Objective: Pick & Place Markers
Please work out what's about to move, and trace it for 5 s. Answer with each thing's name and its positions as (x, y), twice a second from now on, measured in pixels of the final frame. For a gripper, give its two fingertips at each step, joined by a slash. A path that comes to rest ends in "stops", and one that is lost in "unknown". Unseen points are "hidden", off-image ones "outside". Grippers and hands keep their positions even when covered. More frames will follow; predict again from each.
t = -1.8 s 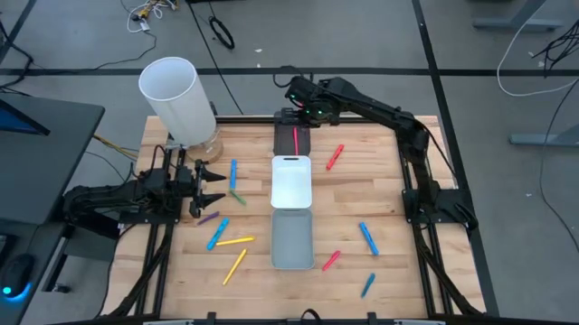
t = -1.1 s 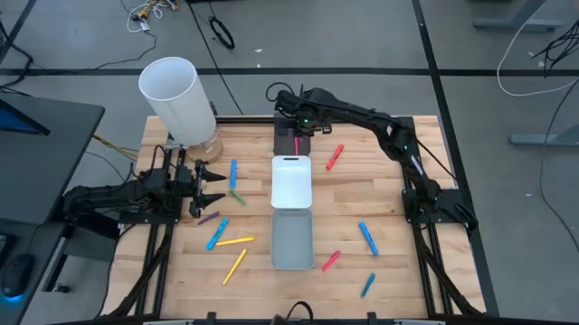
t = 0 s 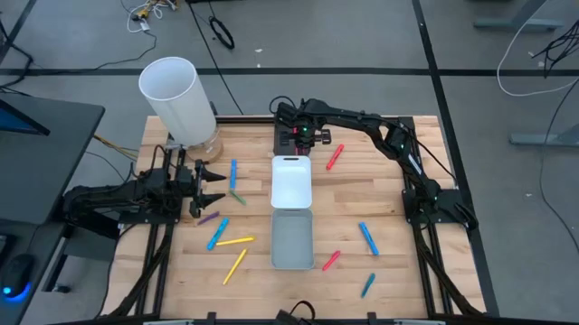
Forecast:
robot's right gripper: (302, 147)/(302, 147) (301, 147)/(301, 147) (300, 146)/(301, 146) (298, 146)/(303, 146) (295, 146)/(299, 145) (294, 139)/(300, 139) (301, 139)/(305, 138) (304, 141)/(308, 139) (305, 139)/(310, 136) (318, 154)/(329, 145) (347, 175)/(358, 167)

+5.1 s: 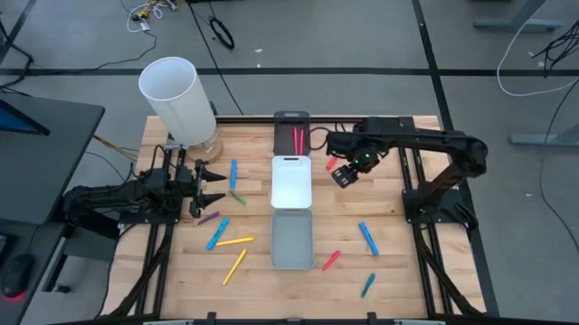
robot's right gripper: (350, 178)/(361, 170) (353, 194)/(364, 186) (361, 219)/(372, 209) (372, 238)/(384, 229) (375, 243)/(387, 234) (370, 246)/(381, 238) (372, 249)/(383, 240) (367, 251)/(378, 243) (367, 251)/(377, 243) (365, 251)/(375, 244) (368, 248)/(371, 246)

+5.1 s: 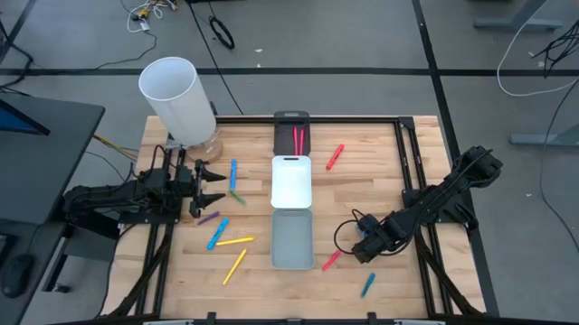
blue marker: (368, 238) (367, 237) (364, 232) (365, 220) (366, 208) (356, 195) (331, 181) (316, 175) (303, 172) (302, 176) (300, 181)
robot's right gripper: (368, 248)/(370, 246) (367, 247)/(370, 245) (365, 243)/(367, 242) (371, 229)/(374, 228) (368, 213)/(371, 212) (357, 200)/(360, 200) (330, 188)/(333, 188) (305, 179)/(308, 178) (301, 179)/(304, 179) (301, 183)/(304, 183) (298, 188)/(301, 188)

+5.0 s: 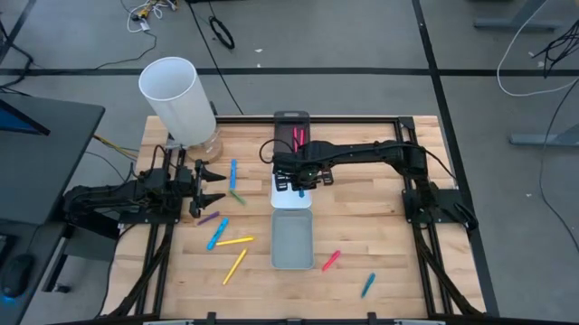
robot's right gripper: (298, 188)/(301, 188) (298, 188)/(301, 188) (297, 190)/(300, 190) (294, 190)/(303, 190) (290, 188)/(299, 187) (286, 184)/(294, 180) (300, 178)/(307, 172) (306, 166)/(312, 160) (318, 155)/(322, 148) (328, 142)/(330, 133) (333, 129)/(329, 120)

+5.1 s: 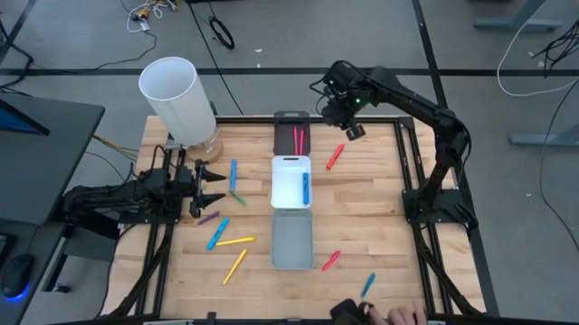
robot's right gripper: (335, 126)/(331, 117) (343, 117)/(337, 110) (346, 126)/(339, 120) (342, 138)/(335, 132) (341, 149)/(334, 144) (339, 156)/(333, 150) (339, 158)/(332, 153) (337, 156)/(335, 155) (342, 155)/(341, 153) (345, 157)/(345, 154) (344, 162)/(345, 160)

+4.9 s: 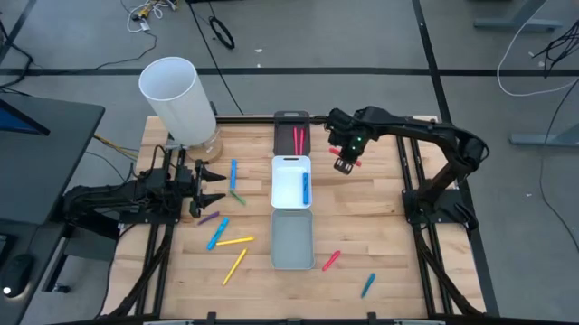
red marker: (345, 157) (338, 170) (319, 170) (303, 167) (304, 173) (303, 179) (299, 183) (298, 186) stops
robot's right gripper: (345, 160)/(346, 157) (337, 173)/(340, 172) (316, 170)/(319, 170) (300, 167)/(303, 167) (301, 172)/(304, 172) (299, 180)/(302, 180) (295, 186)/(298, 186) (295, 188)/(298, 188) (295, 186)/(298, 186) (293, 188)/(299, 188) (294, 184)/(299, 183)

